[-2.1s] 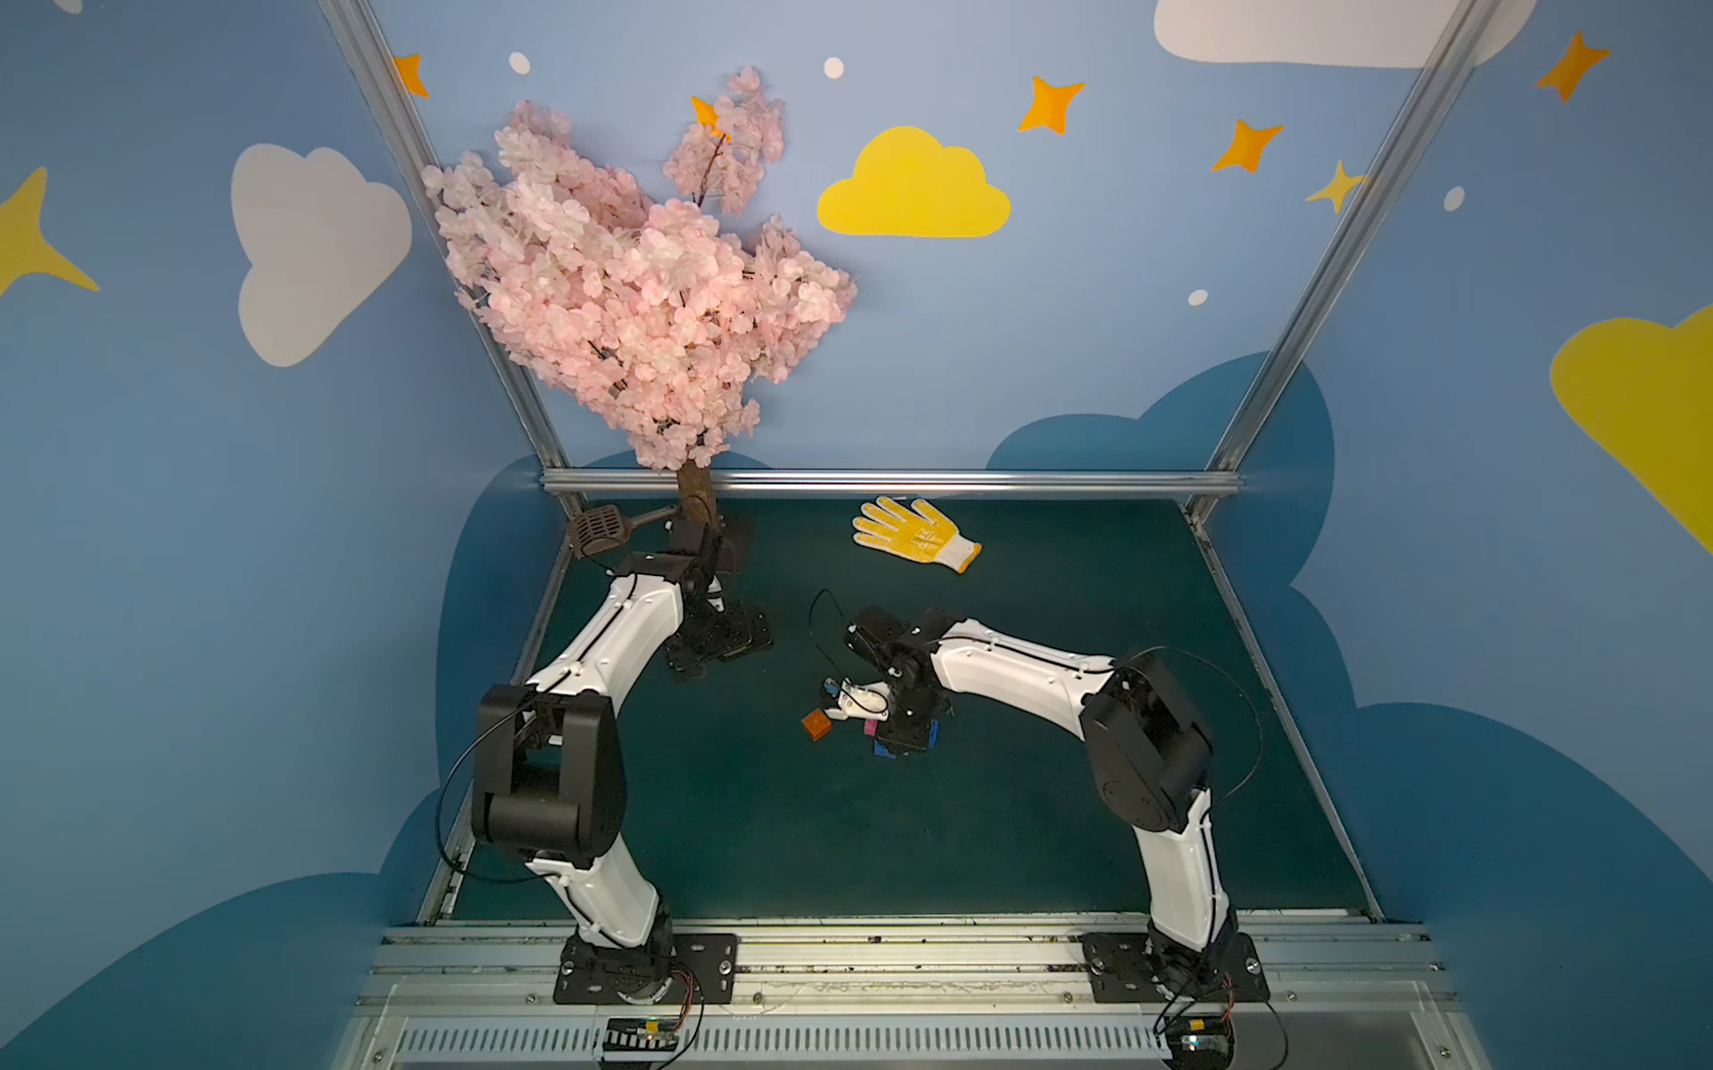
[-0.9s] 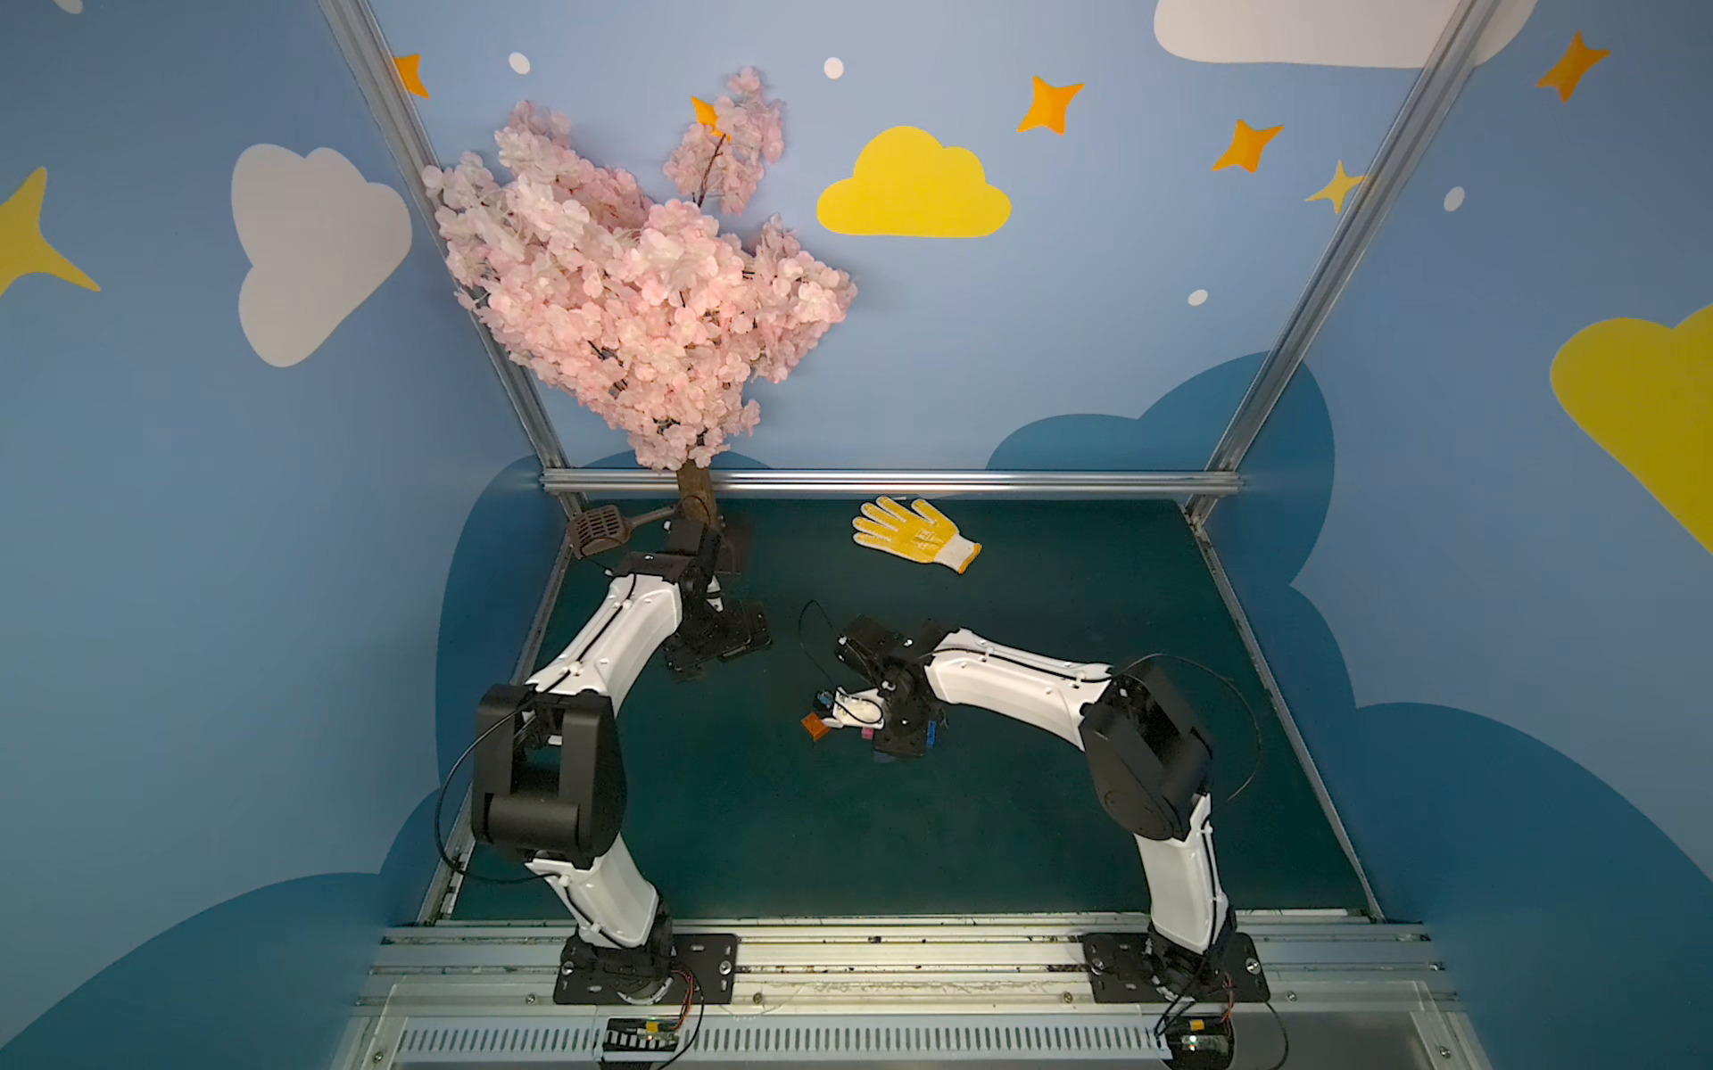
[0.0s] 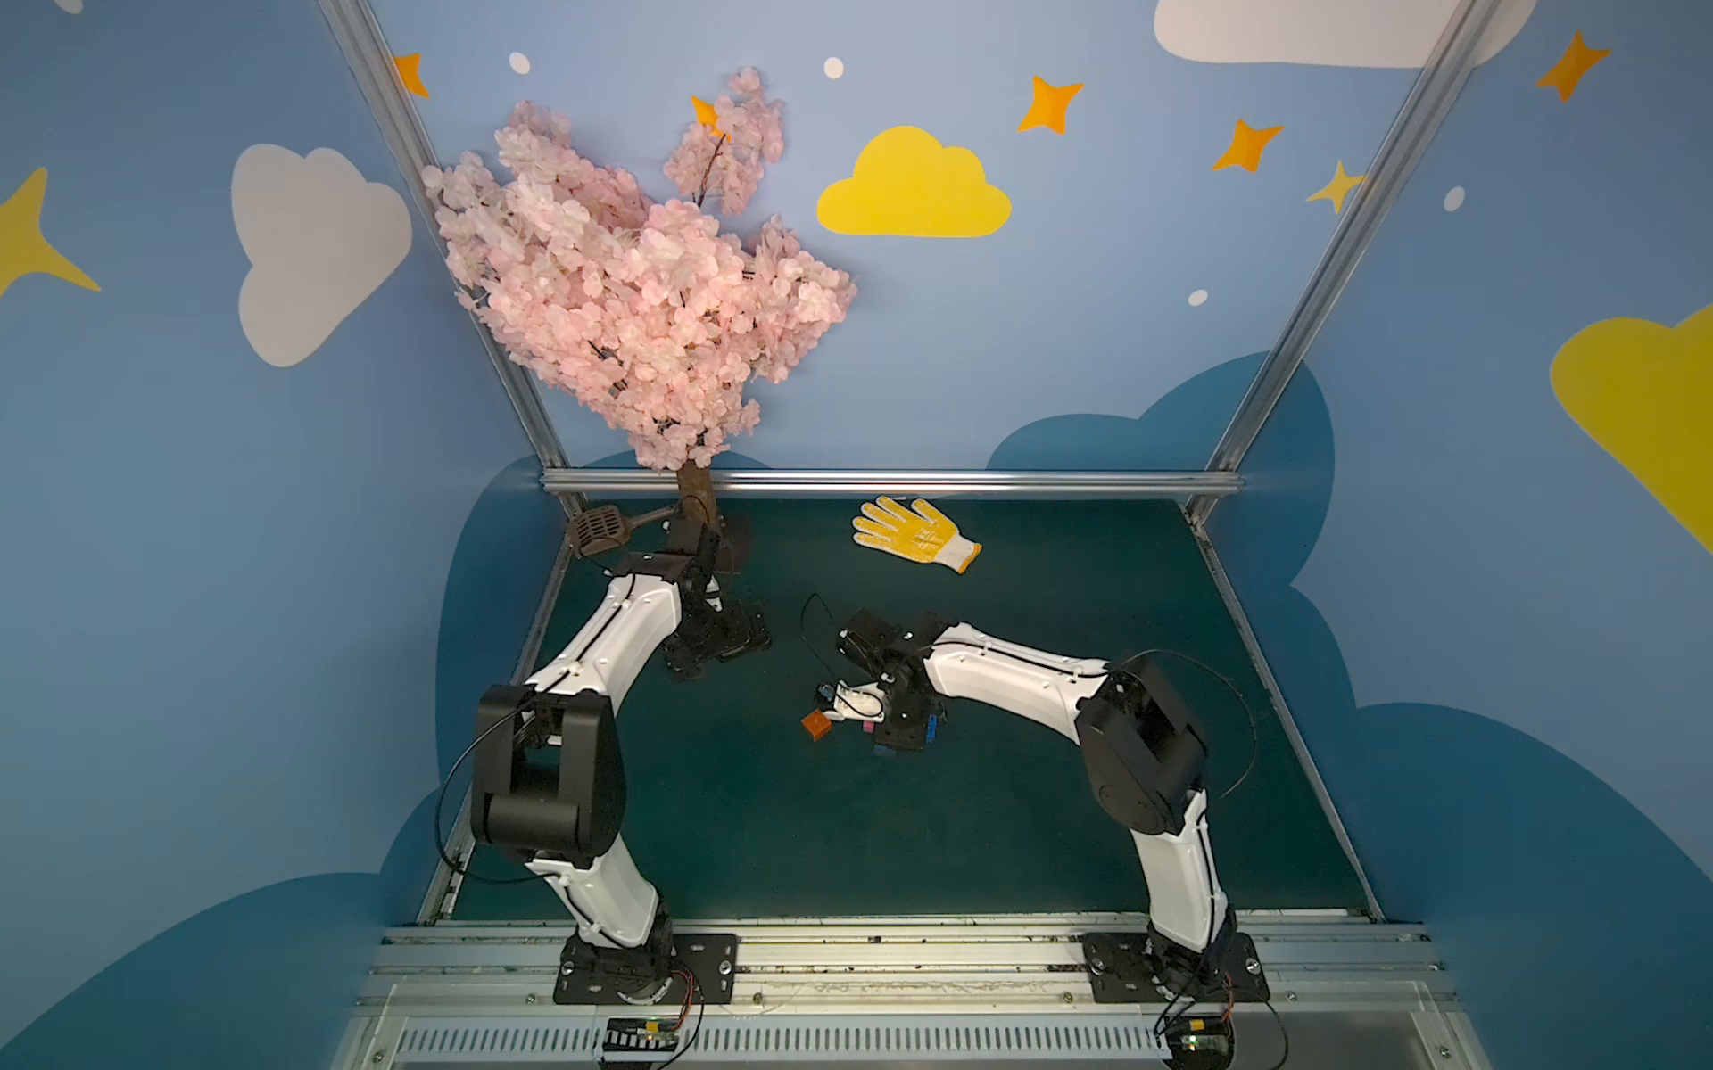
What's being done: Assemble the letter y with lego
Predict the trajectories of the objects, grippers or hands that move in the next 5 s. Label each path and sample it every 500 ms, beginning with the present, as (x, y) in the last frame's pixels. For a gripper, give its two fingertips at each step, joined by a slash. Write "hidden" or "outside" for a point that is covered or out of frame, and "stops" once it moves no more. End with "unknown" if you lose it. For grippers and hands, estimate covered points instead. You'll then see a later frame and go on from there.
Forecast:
orange lego brick: (816, 725) (816, 725) (816, 725) (816, 725) (816, 725) (816, 725) (816, 725) (816, 725) (832, 728) (870, 754) (873, 770)
multicoloured lego assembly: (902, 725) (902, 722) (902, 720) (902, 721) (902, 722) (906, 716) (934, 688) (988, 677) stops
left gripper: (712, 661)/(752, 645) (712, 661)/(752, 645) (712, 661)/(752, 645) (711, 661)/(751, 645) (710, 661)/(750, 645) (715, 665)/(755, 649) (746, 688)/(789, 675) (798, 717)/(838, 709) (819, 725)/(846, 722) (856, 749)/(883, 749) (858, 768)/(889, 768)
right gripper: (899, 741)/(902, 717) (899, 736)/(902, 712) (899, 736)/(902, 712) (898, 736)/(901, 712) (897, 736)/(900, 712) (900, 729)/(904, 706) (926, 701)/(935, 680) (980, 690)/(993, 669) stops

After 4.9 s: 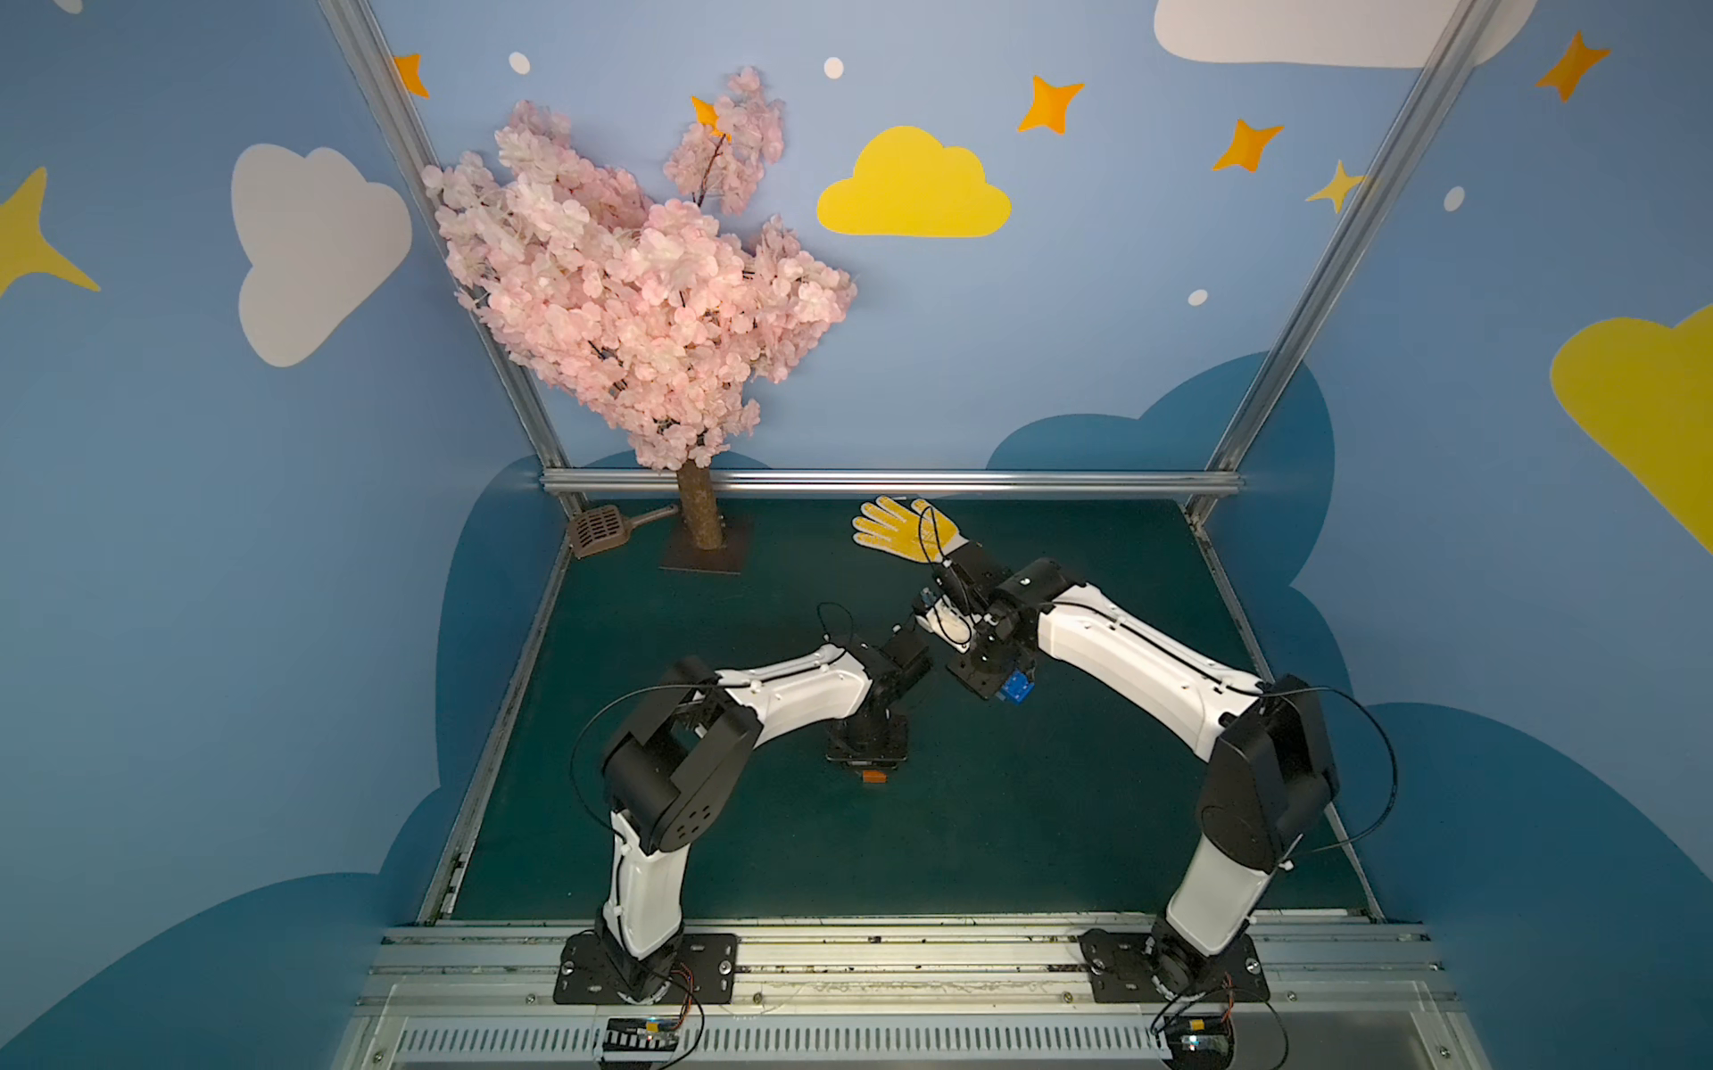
multicoloured lego assembly: (993, 677) (993, 677) (946, 715) (919, 747) (909, 751) stops
left gripper: (859, 768)/(889, 768) (848, 768)/(894, 768) (716, 680)/(759, 666) (693, 666)/(736, 650) stops
right gripper: (985, 690)/(998, 669) (985, 690)/(998, 669) (940, 730)/(946, 706) (911, 766)/(913, 739) (901, 770)/(904, 743) stops

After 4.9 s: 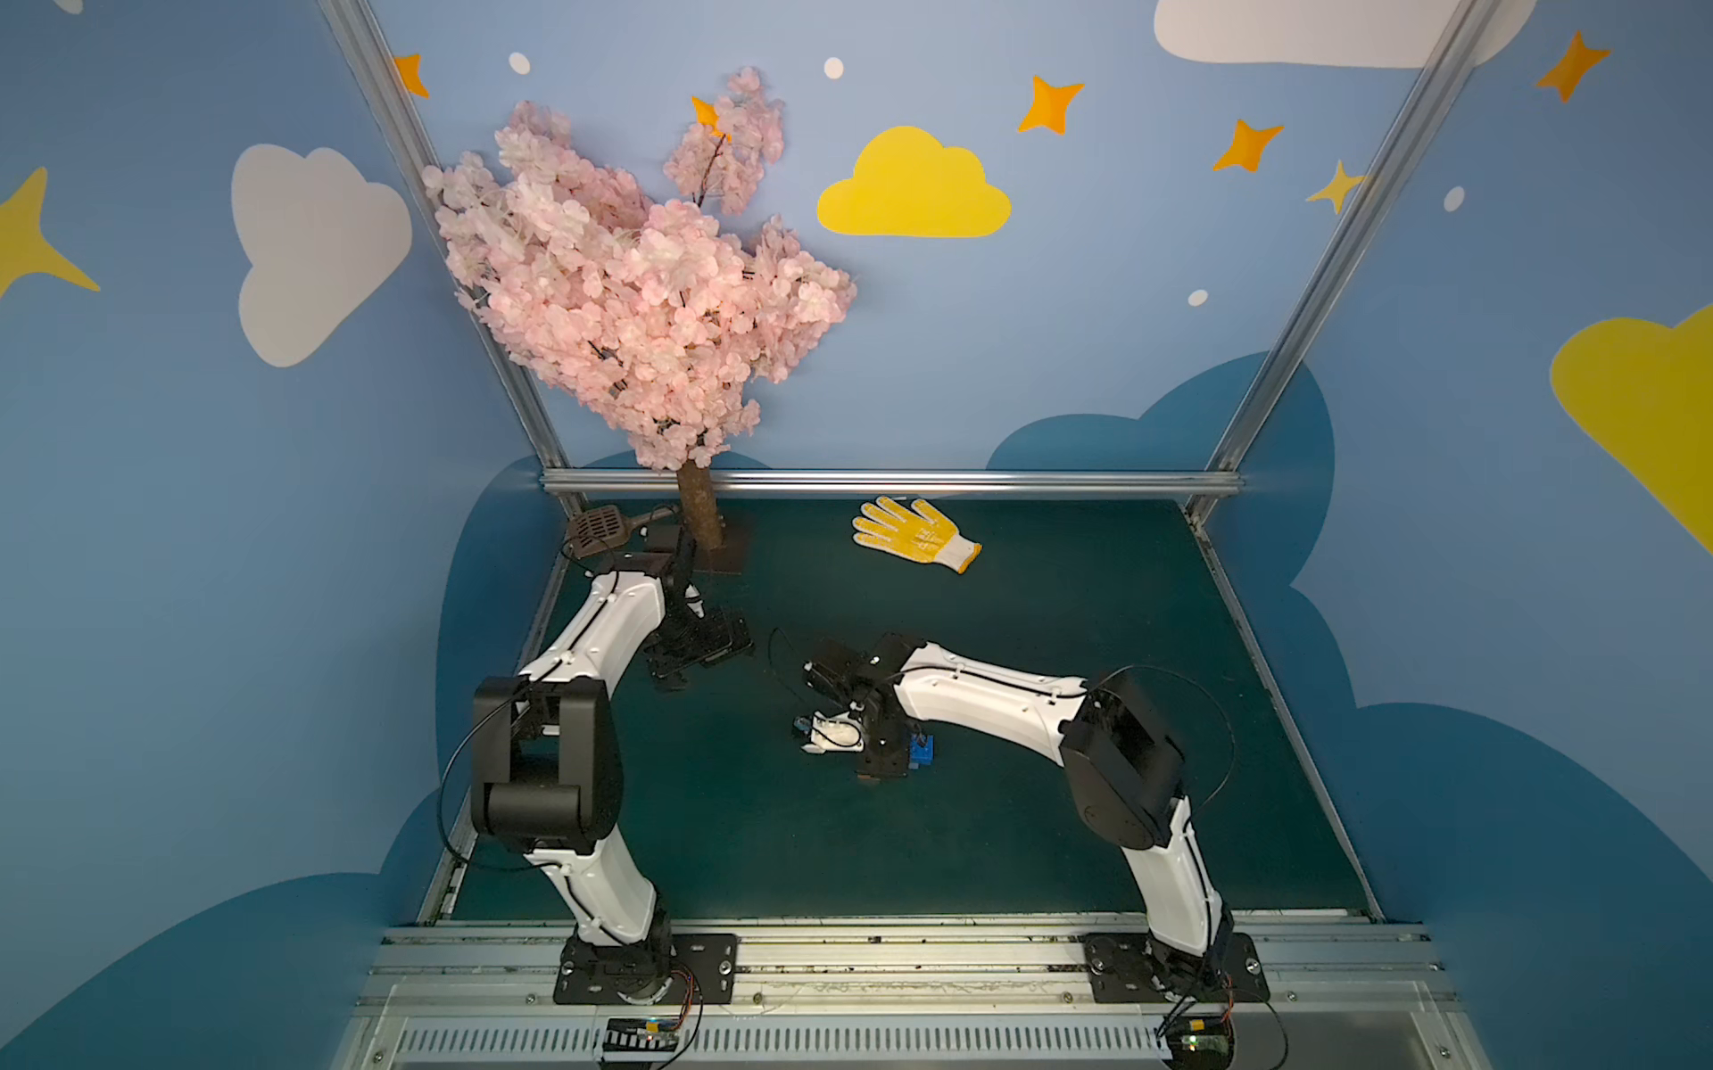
right gripper: (891, 765)/(894, 738) (891, 763)/(894, 736) (888, 758)/(899, 737) (883, 758)/(900, 742) (882, 762)/(901, 744) (882, 762)/(902, 744) (878, 762)/(901, 745) (878, 745)/(902, 729) (905, 695)/(925, 679) (939, 724)/(939, 707) (944, 766)/(933, 749)

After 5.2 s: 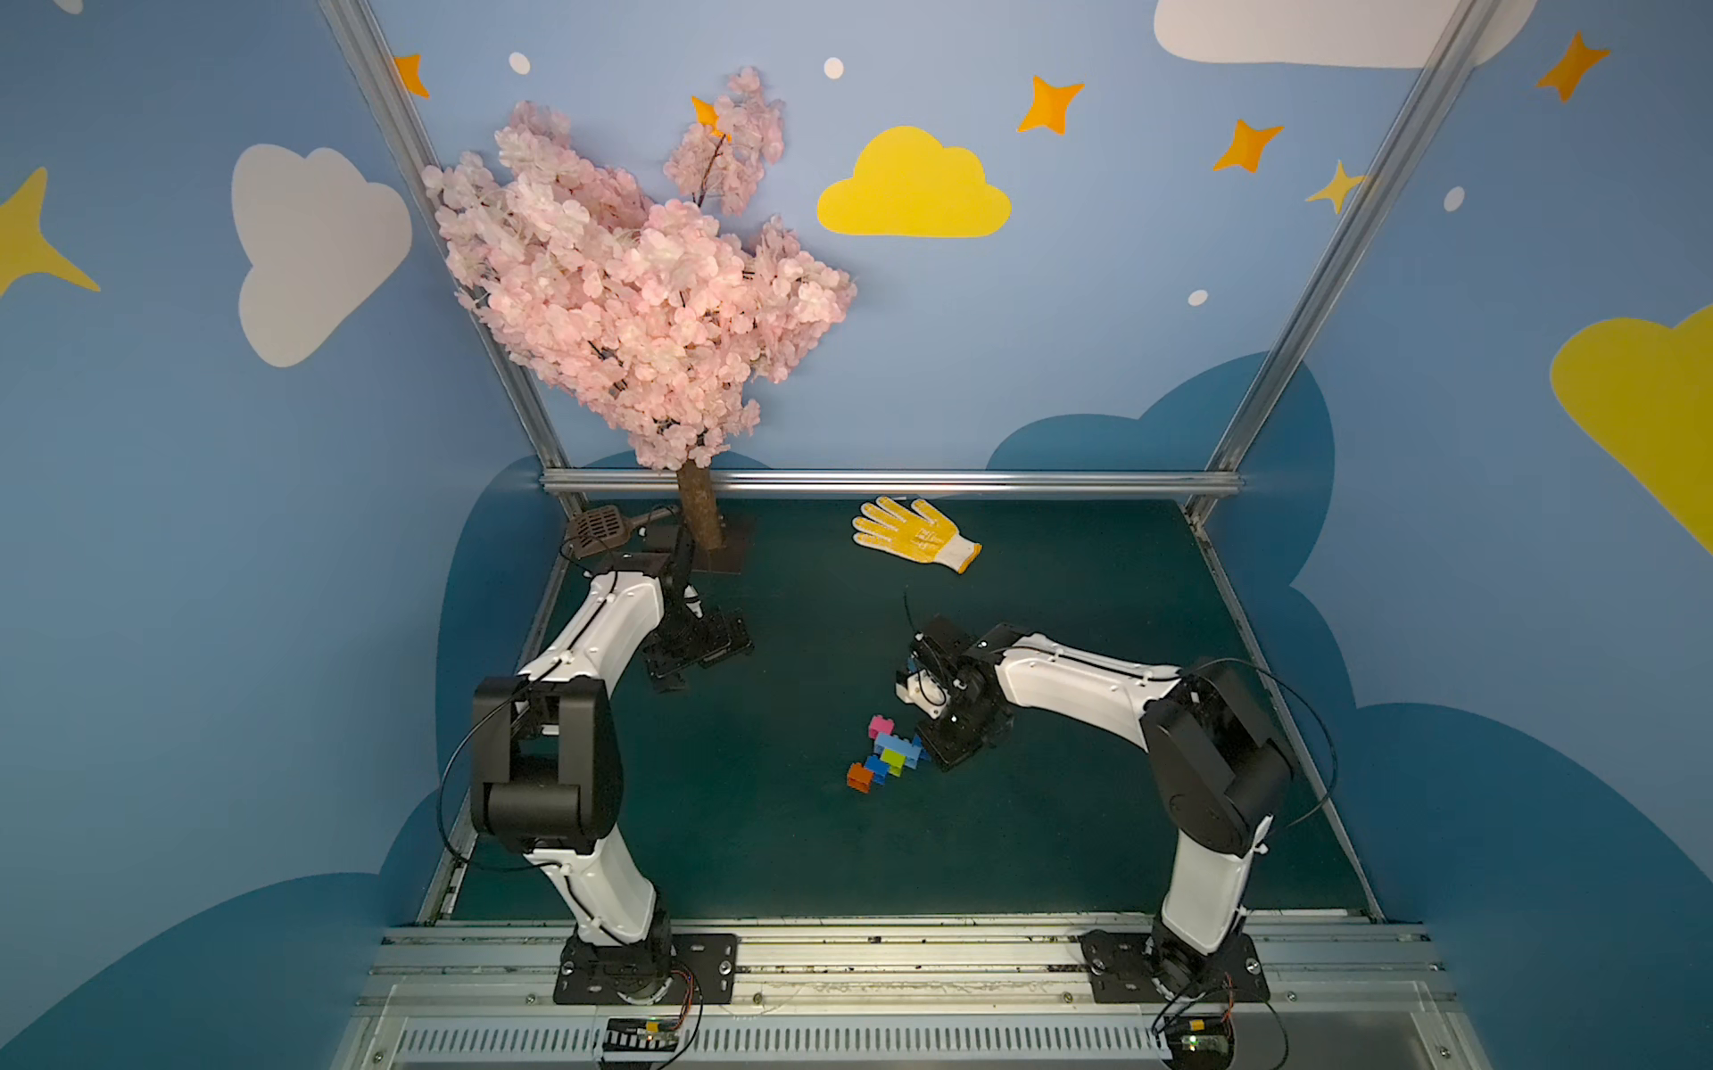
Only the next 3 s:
left gripper: (693, 666)/(736, 650) (693, 666)/(736, 650) (672, 682)/(717, 666) (646, 669)/(700, 653) (629, 679)/(697, 664) (645, 655)/(720, 653) (645, 655)/(720, 653)
right gripper: (939, 765)/(929, 749) (926, 746)/(913, 730) (1049, 677)/(1046, 650) (1103, 695)/(1110, 666) (1102, 704)/(1113, 679) (1081, 688)/(1092, 674) (1081, 671)/(1092, 658)

